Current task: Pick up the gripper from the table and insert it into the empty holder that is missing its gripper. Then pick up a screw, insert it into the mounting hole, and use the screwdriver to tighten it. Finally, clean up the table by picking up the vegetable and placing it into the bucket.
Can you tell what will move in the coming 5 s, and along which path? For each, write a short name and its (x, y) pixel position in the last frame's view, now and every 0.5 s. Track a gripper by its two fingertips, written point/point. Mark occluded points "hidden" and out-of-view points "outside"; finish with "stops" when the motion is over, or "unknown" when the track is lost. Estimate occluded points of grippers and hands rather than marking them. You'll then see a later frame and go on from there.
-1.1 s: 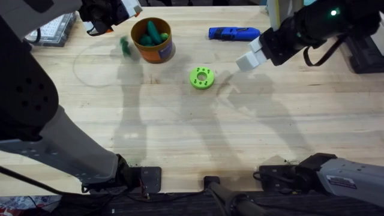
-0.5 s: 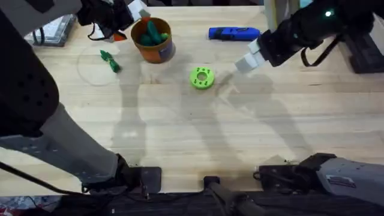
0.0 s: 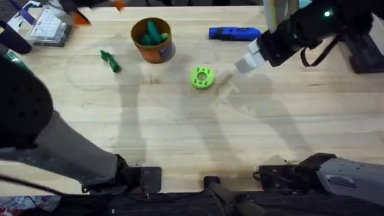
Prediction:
green toy vegetable bundle: (110, 61) (110, 61) (110, 61) (110, 61) (103, 48) (95, 36) (119, 27) (144, 33) stops
robot's left gripper: (93, 23)/(119, 10) (58, 44)/(86, 27) (93, 65)/(112, 48) (100, 72)/(118, 58) (109, 65)/(109, 65) (99, 43)/(99, 43) (132, 17)/(132, 17) (152, 33)/(153, 32) (141, 34)/(164, 28) (107, 21)/(142, 18) (70, 45)/(118, 45)
robot's right gripper: (242, 64)/(269, 46) (242, 64)/(269, 46) (242, 64)/(269, 46) (242, 64)/(269, 46) (242, 64)/(269, 46) (242, 65)/(269, 46) (242, 65)/(269, 46) (242, 65)/(269, 46) (242, 65)/(269, 46) (244, 70)/(271, 52) (261, 66)/(293, 45)

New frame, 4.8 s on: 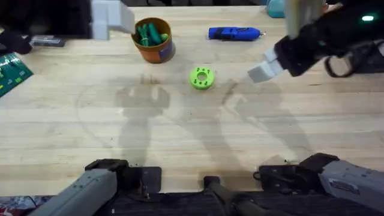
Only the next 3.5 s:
robot's left gripper: (80, 27)/(124, 26) (68, 67)/(117, 67) stops
robot's right gripper: (253, 72)/(281, 52) (268, 61)/(304, 38) stops

